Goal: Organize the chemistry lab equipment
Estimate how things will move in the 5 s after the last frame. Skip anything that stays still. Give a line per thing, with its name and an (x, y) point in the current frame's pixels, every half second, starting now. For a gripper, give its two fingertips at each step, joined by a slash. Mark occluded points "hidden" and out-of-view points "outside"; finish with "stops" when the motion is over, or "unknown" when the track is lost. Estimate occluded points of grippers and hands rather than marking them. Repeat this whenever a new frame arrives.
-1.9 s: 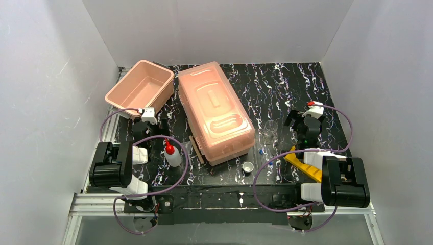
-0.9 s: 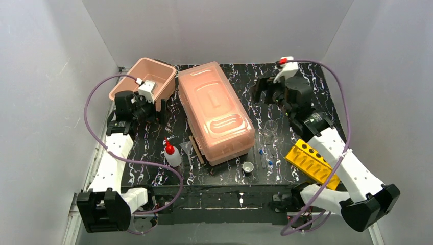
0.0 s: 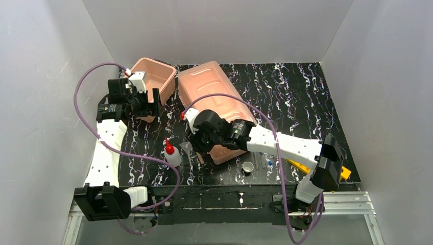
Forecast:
pink lidded box: (217, 112) (225, 107) (226, 106) (224, 98) (225, 96) (228, 93) (233, 88) (242, 84) (260, 84) (267, 85) (273, 83)
long glass test tube: (257, 153) (266, 150) stops
robot's left gripper: (145, 108)/(163, 109) (146, 108)/(164, 110) (149, 108)/(165, 110) (149, 108)/(165, 111) (148, 108)/(165, 111) (147, 81)/(162, 84) (169, 71)/(183, 76) (186, 64)/(198, 72) (208, 71)/(220, 79) (157, 72)/(172, 71) (143, 85)/(160, 85)
robot's right gripper: (194, 149)/(199, 143) (208, 145)/(215, 138) (236, 149)/(239, 146) (234, 140)/(236, 139) (230, 114)/(231, 114) (231, 112)/(231, 112) (249, 102)/(249, 102) (248, 98)/(249, 98) (248, 101)/(248, 101) (204, 98)/(205, 98) (218, 98)/(218, 98)

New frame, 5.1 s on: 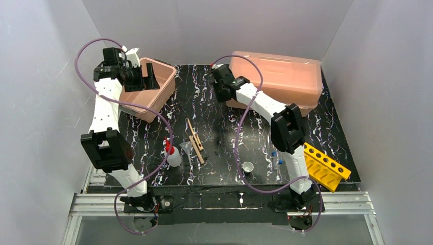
pink lidded box: (274, 83) (288, 76) (288, 76) (288, 75) stops
robot's left gripper: (143, 88)/(159, 87) (141, 95)/(158, 96) (140, 96)/(157, 96) (139, 97)/(156, 97) (138, 101)/(156, 102) (142, 106)/(160, 109) (147, 108)/(163, 111) (146, 108)/(162, 112) (144, 109)/(161, 113) stops
robot's right gripper: (222, 98)/(222, 98) (246, 87)/(246, 87) (244, 93)/(244, 93) (253, 91)/(253, 91) (236, 89)/(253, 88) (271, 103)/(290, 112) (290, 137)/(306, 152) (292, 134)/(307, 148) (293, 136)/(307, 148) (296, 139)/(305, 147) (297, 141)/(302, 146)

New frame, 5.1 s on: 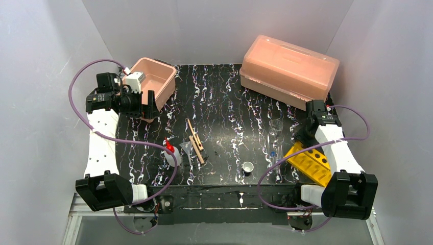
yellow test tube rack: (317, 165) (309, 161) (298, 154) (283, 148) (277, 144) stops
small metal cup: (248, 167) (248, 167) (248, 167) (248, 167) (248, 167) (248, 167) (248, 167) (248, 167) (242, 169) (222, 175) (221, 175)
long glass test tube: (268, 149) (265, 149) (260, 149) (251, 149) (247, 148) (247, 148) (247, 148) (247, 148) (246, 148) (237, 145) (227, 135)
robot's left gripper: (143, 110)/(159, 114) (142, 109)/(159, 113) (142, 109)/(159, 114) (142, 109)/(159, 114) (142, 111)/(159, 115) (142, 111)/(159, 116) (142, 111)/(159, 116) (142, 112)/(159, 116) (142, 112)/(159, 116) (142, 112)/(159, 117) (159, 114)/(172, 116)
robot's right gripper: (297, 141)/(302, 146) (289, 136)/(295, 141) (276, 131)/(282, 135) (261, 127)/(267, 130) (249, 122)/(261, 128) (241, 111)/(256, 115) (238, 132)/(251, 132) (236, 135)/(246, 134) (238, 140)/(245, 138) (232, 136)/(236, 136) (222, 118)/(226, 118)

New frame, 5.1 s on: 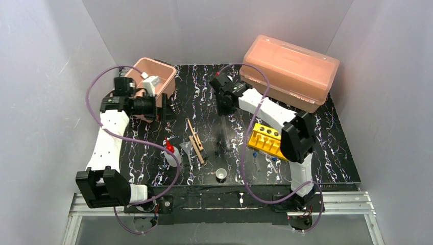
long glass test tube: (225, 133) (215, 118) (209, 116) (207, 116) (207, 117) (206, 117) (210, 117) (242, 122) (270, 127) (280, 129) (281, 130)
robot's left gripper: (166, 114)/(178, 118) (199, 116)/(208, 123) (208, 118)/(216, 125) (210, 121)/(213, 123) (211, 121)/(212, 122) (211, 122)/(213, 123) (209, 120)/(214, 124) (200, 110)/(211, 118) (189, 111)/(200, 119) stops
robot's right gripper: (220, 114)/(225, 114) (214, 91)/(218, 92) (210, 94)/(214, 95) (212, 95)/(215, 96) (208, 95)/(216, 97) (207, 98)/(213, 100) (207, 100)/(211, 101) (243, 99)/(248, 99) (273, 108)/(278, 108) (284, 111)/(289, 112) (286, 109)/(291, 111)

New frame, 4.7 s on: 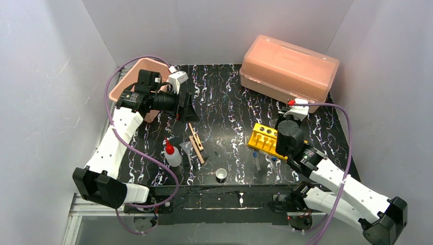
robot's left gripper: (187, 112)/(199, 119) (187, 113)/(198, 121) (187, 113)/(198, 121) (186, 113)/(198, 121) (185, 112)/(197, 121) (185, 112)/(197, 121) (184, 112)/(196, 121) (176, 109)/(189, 115) stops
robot's right gripper: (285, 110)/(290, 112) (286, 111)/(291, 113) (284, 113)/(289, 115) (282, 121)/(287, 122) (281, 124)/(288, 126) (278, 116)/(291, 120) (257, 103)/(272, 104) (231, 132)/(244, 131) (236, 132)/(248, 133) (238, 137)/(248, 137) (240, 137)/(243, 137)

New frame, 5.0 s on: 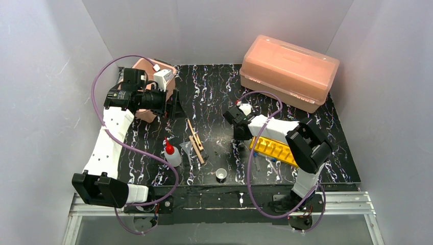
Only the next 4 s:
small thin clear tube: (237, 143) (236, 142) (223, 141) (219, 141) stops
robot's right gripper: (240, 137)/(244, 137) (238, 135)/(240, 135) (219, 134)/(222, 134) (214, 137)/(223, 136) (221, 109)/(234, 108) (287, 90)/(298, 96) (281, 116)/(289, 121) (281, 124)/(288, 128) (282, 126)/(283, 127)

